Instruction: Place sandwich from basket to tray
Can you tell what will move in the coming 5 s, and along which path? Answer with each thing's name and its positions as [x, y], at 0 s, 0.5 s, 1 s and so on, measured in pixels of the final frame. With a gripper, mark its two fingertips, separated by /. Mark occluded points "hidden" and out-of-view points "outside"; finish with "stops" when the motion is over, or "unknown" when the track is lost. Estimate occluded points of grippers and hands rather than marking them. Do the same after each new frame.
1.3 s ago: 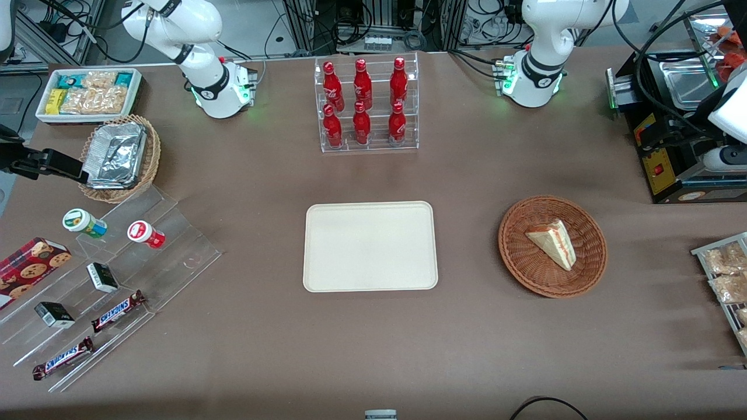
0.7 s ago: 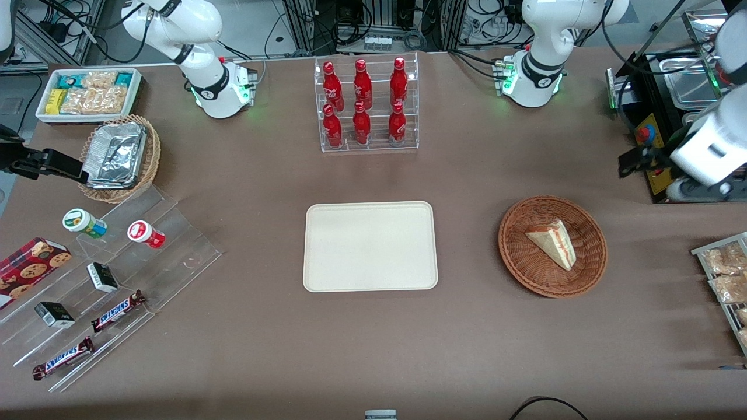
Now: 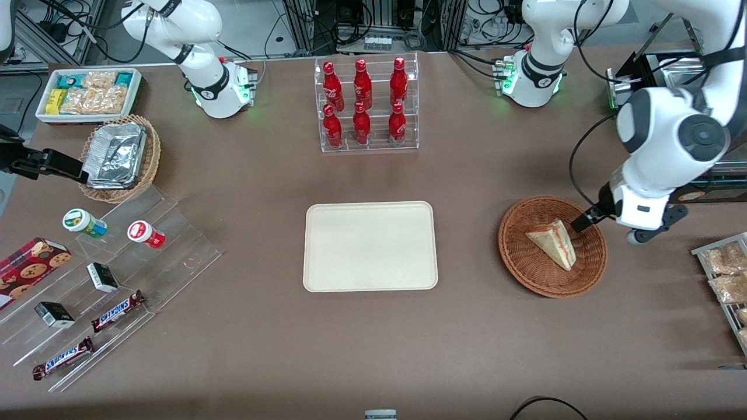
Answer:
triangular sandwich: [554, 243] [554, 243] [554, 243] [554, 243] [556, 246] [543, 232] [483, 223] [415, 234] [379, 243] [367, 242] [365, 241]
gripper: [576, 229]/[604, 210] [550, 240]/[573, 220] [545, 243]/[568, 224] [543, 243]/[562, 227] [549, 240]/[557, 234] [555, 219]/[565, 213] [470, 196]/[481, 192] [399, 212]/[411, 211] [369, 228]/[380, 228] [362, 227]/[371, 227] [353, 228]/[379, 229]

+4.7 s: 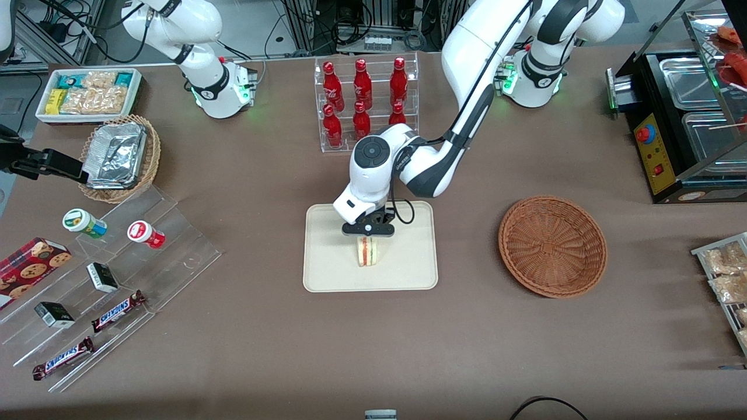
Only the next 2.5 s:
gripper: [360, 227]/[374, 227] [347, 231]/[379, 232] [377, 222]/[414, 218] [463, 203]/[505, 195] [546, 178]/[594, 174] [595, 155]/[645, 156]

